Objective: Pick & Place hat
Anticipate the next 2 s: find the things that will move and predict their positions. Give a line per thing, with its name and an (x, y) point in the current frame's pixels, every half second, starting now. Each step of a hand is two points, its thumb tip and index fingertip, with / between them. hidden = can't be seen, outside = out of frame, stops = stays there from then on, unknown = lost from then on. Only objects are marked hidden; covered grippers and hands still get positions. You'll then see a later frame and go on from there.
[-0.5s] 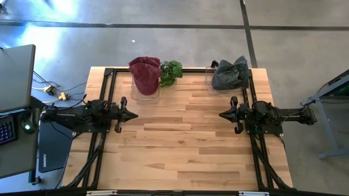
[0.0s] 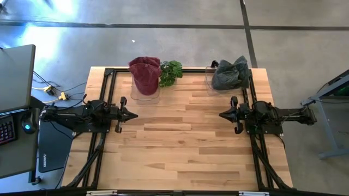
human hand: outside outside (17, 134)/(27, 133) (19, 125)/(29, 123) (21, 117)/(31, 113)

